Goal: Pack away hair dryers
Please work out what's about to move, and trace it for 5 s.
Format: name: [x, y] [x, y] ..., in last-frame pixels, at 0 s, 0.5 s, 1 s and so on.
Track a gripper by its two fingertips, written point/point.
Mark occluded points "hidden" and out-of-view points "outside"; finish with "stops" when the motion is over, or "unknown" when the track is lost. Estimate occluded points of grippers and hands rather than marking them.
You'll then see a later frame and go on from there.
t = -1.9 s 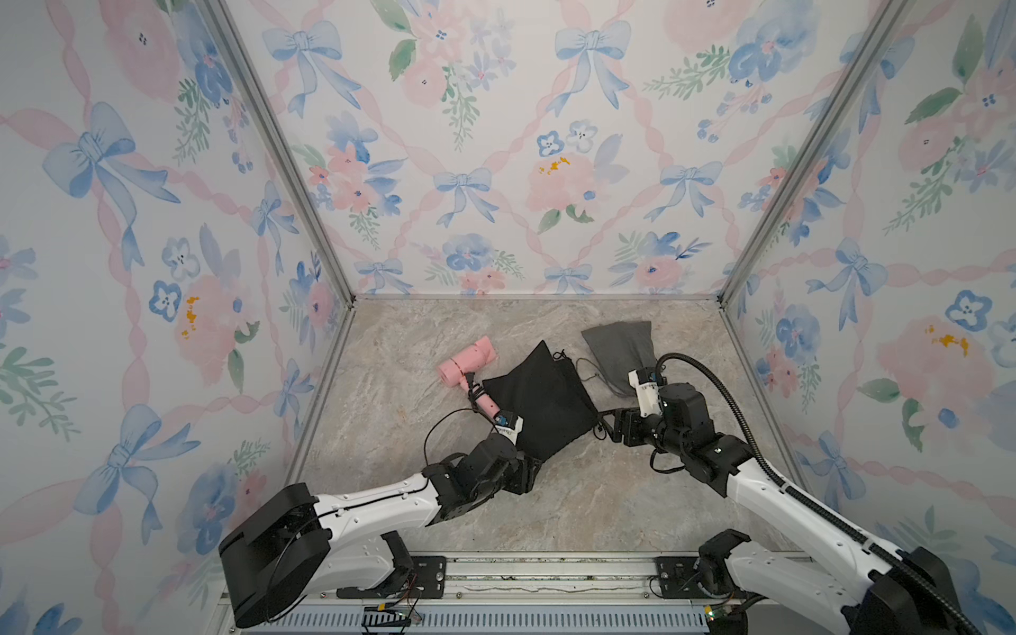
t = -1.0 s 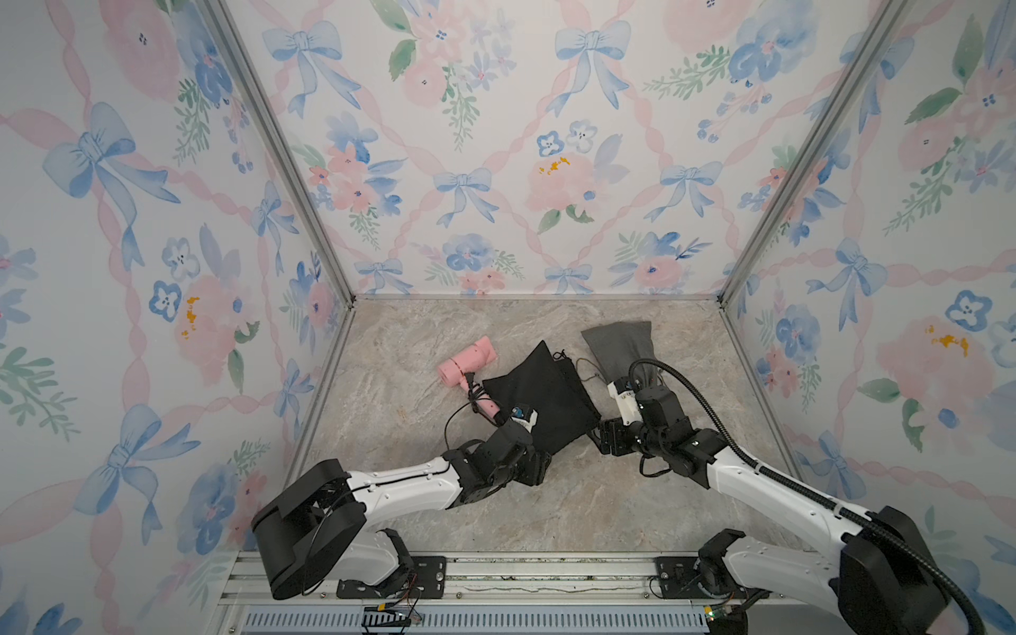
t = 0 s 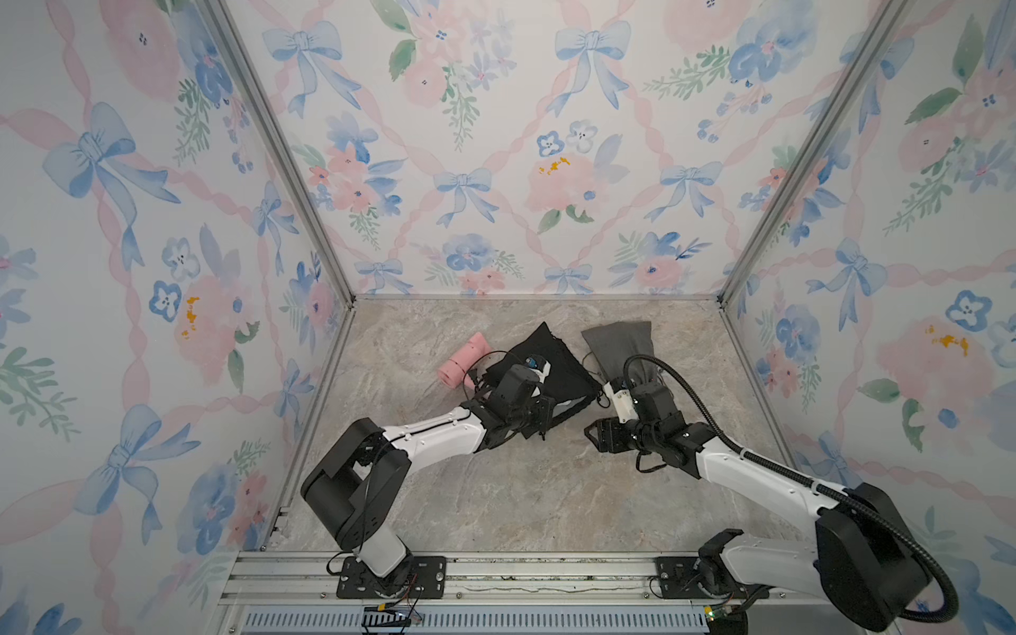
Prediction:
left gripper: [549, 410]/[552, 416] [537, 412]/[541, 424] [540, 446]/[540, 458] [565, 438]/[569, 451] [583, 430]/[588, 442] [598, 422]/[605, 434] [608, 419]/[613, 430] [606, 420]/[612, 432] [597, 426]/[603, 437] [573, 429]/[579, 440] [547, 432]/[553, 442]
right gripper: [584, 429]/[597, 448] [587, 423]/[600, 444] [593, 417]/[606, 437] [608, 404]/[617, 425] [615, 404]/[623, 426] [620, 407]/[627, 430] [621, 409]/[629, 433] [621, 410]/[629, 433] [621, 411]/[629, 435] [606, 423]/[615, 445] [589, 436]/[600, 457]

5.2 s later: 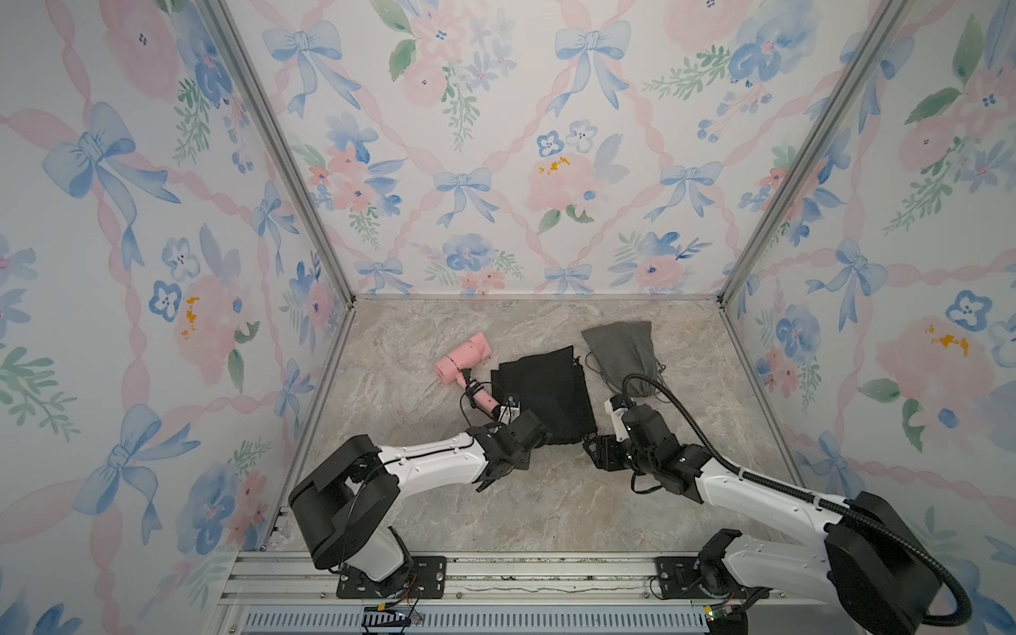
left gripper: [537, 433]/[543, 443] [529, 440]/[536, 448] [521, 447]/[528, 452] [514, 445]/[523, 451] [494, 446]/[505, 451] [481, 441]/[489, 446] [481, 441]/[489, 446] [482, 441]/[489, 446] [484, 440]/[487, 443] [483, 432]/[486, 435] [487, 366]/[490, 369]
right gripper: [583, 441]/[594, 462] [583, 441]/[596, 462] [584, 441]/[598, 462] [592, 439]/[604, 461] [597, 441]/[608, 465] [579, 451]/[594, 471] [564, 456]/[578, 474] [560, 455]/[575, 471] [569, 450]/[576, 460] [579, 446]/[584, 452] [620, 397]/[621, 403]

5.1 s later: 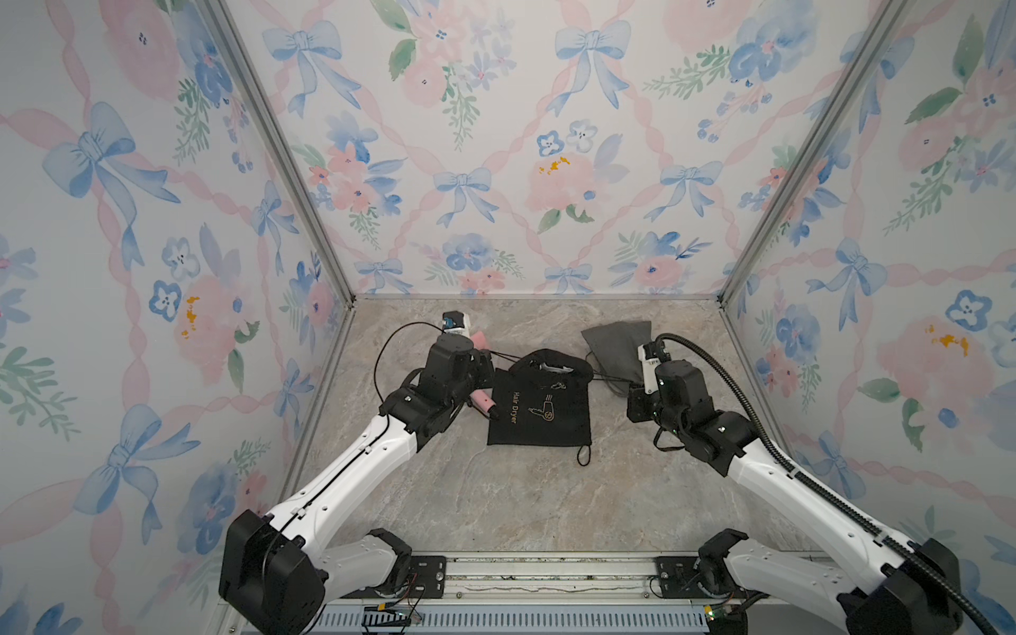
filled black drawstring pouch: [546, 378] [571, 352] [571, 330] [565, 335] [557, 315] [553, 309] [555, 318] [556, 327] [557, 336] stops
flat black drawstring pouch: [540, 406] [537, 430] stops
left gripper: [487, 352]/[491, 356] [503, 300]/[506, 303] [467, 291]/[470, 294] [468, 297]/[472, 300] [471, 270]/[474, 273] [474, 276]/[477, 279] [477, 302]/[480, 305] [482, 321]/[485, 324] [486, 341]/[490, 344] [511, 344]/[512, 356] [513, 356]/[514, 371]
right gripper: [629, 387]/[629, 394] [646, 317]/[646, 322] [668, 289]/[668, 294] [651, 275]/[651, 279] [637, 252]/[637, 257] [634, 264]/[634, 269] [640, 299]/[640, 304] [640, 313]/[640, 318] [640, 327]/[640, 332] [639, 333]/[639, 340] [621, 345]/[624, 357]

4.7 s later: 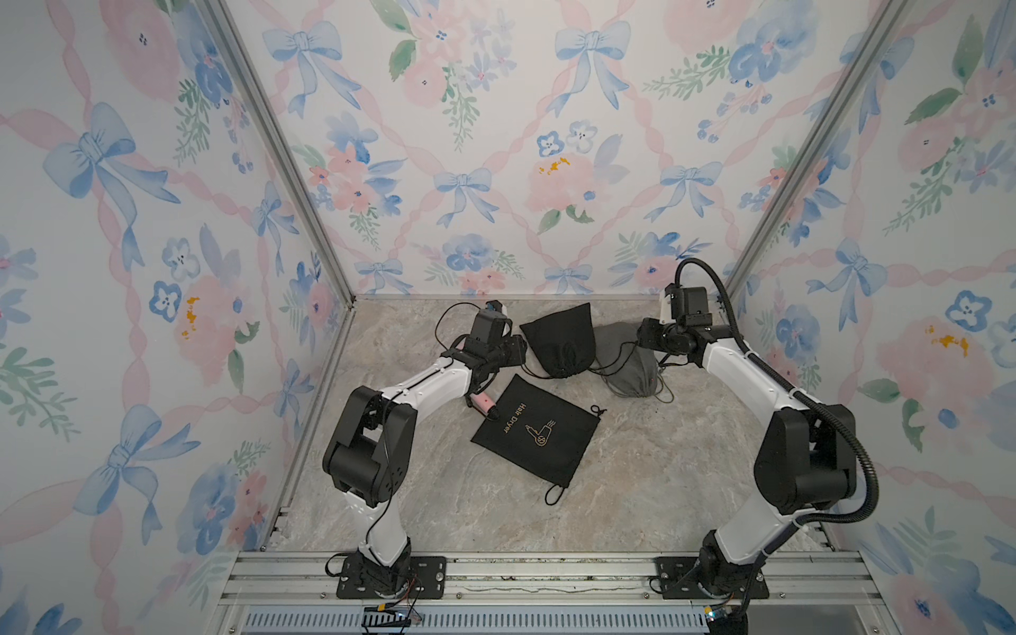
pink hair dryer: [467, 368] [467, 368] [467, 368] [467, 367] [467, 364] [469, 361] [480, 332] [518, 338] [591, 374] [622, 381] [635, 375]
left gripper: [522, 344]/[522, 360] [506, 364]/[508, 378] [501, 377]/[499, 391] [505, 375]/[493, 394] [496, 378]/[483, 391] [490, 377]/[480, 385] [488, 355]/[477, 359] [505, 357]/[511, 364] [558, 383]/[566, 392] [588, 384]/[596, 395] [603, 375]/[610, 387]
right gripper: [638, 335]/[638, 343] [610, 352]/[615, 366] [591, 370]/[599, 391] [587, 382]/[595, 410] [585, 381]/[594, 410] [587, 382]/[595, 411] [596, 376]/[605, 404] [619, 359]/[632, 388] [609, 362]/[633, 388] [610, 364]/[636, 389] [625, 354]/[647, 380]

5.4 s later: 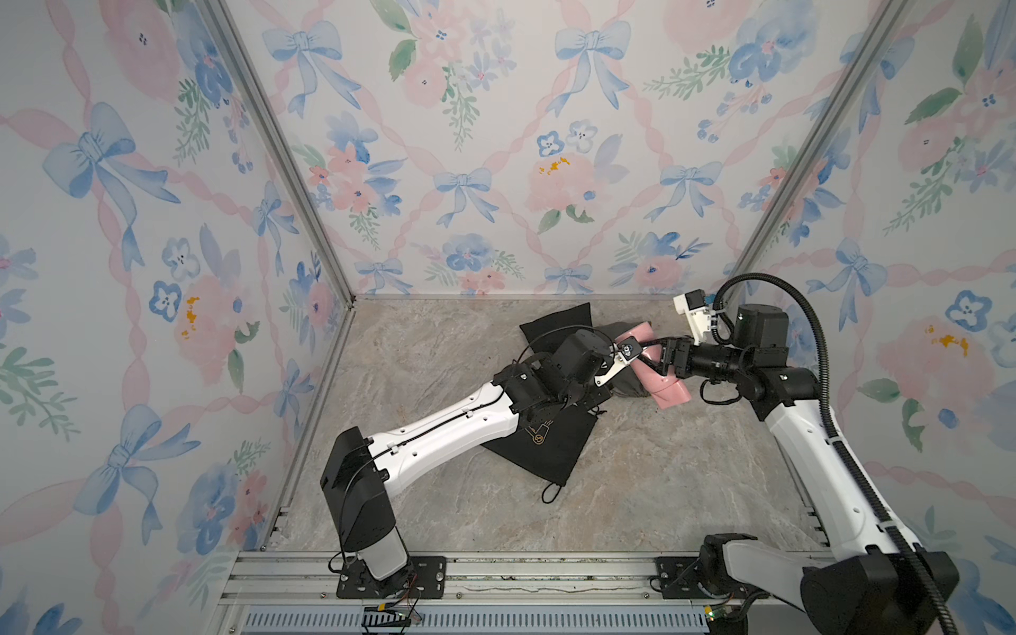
pink hair dryer: [645, 368] [646, 364] [645, 355] [637, 337] [627, 320] [623, 312] [623, 324] [624, 336] [623, 342] [623, 348] [613, 358]
left gripper: [614, 368]/[621, 379] [616, 364]/[623, 375] [618, 354]/[624, 365] [611, 335]/[618, 344] [604, 320]/[612, 328] [601, 312]/[609, 320] [600, 322]/[608, 331] [599, 332]/[607, 342] [586, 337]/[593, 351] [565, 340]/[570, 362] [566, 348]/[565, 372]
right gripper: [638, 344]/[657, 371] [639, 337]/[658, 365] [634, 326]/[654, 355] [631, 304]/[646, 339] [628, 288]/[636, 326] [627, 280]/[631, 320] [623, 291]/[633, 329] [618, 306]/[635, 341] [614, 314]/[635, 349] [611, 321]/[635, 356] [601, 331]/[624, 364]

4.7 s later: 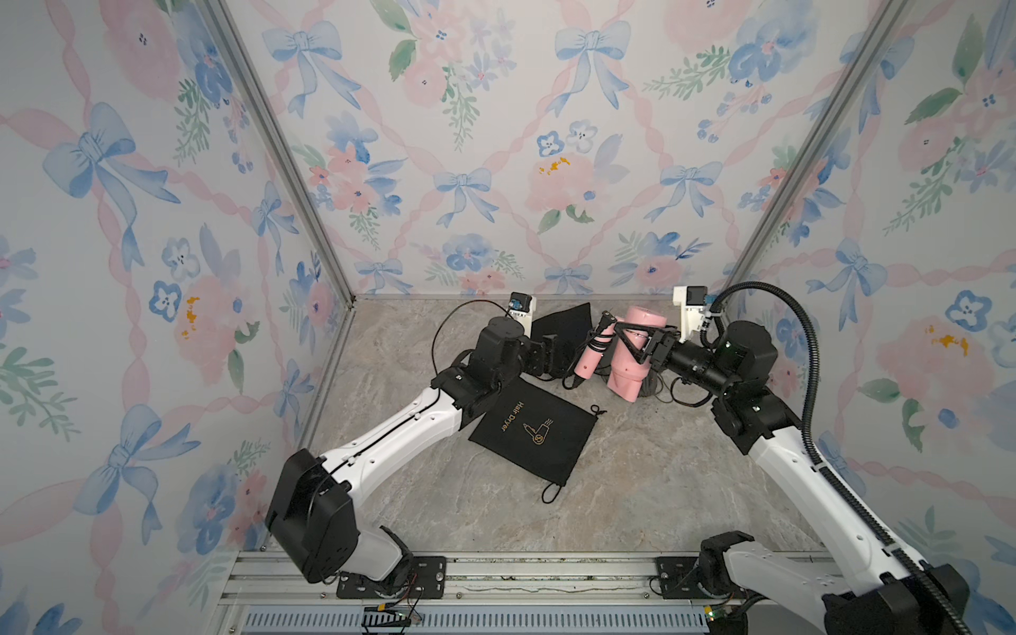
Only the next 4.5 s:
pink hair dryer: [622, 351] [606, 364] [606, 359] [606, 352] [606, 346] [600, 339] [588, 336] [579, 340] [578, 340] [541, 340]
left gripper: [557, 341]/[560, 367] [571, 352]/[568, 376] [575, 354]/[571, 376] [573, 351]/[567, 375] [572, 349]/[562, 374] [574, 343]/[562, 368] [571, 333]/[563, 357] [568, 332]/[562, 352] [567, 332]/[560, 349] [532, 335]/[525, 351]
right gripper: [610, 324]/[635, 359] [595, 337]/[616, 368] [594, 332]/[614, 365] [594, 325]/[618, 359] [595, 319]/[622, 352] [588, 309]/[617, 343] [575, 308]/[604, 340] [567, 313]/[595, 343] [565, 314]/[594, 344] [576, 319]/[599, 346]

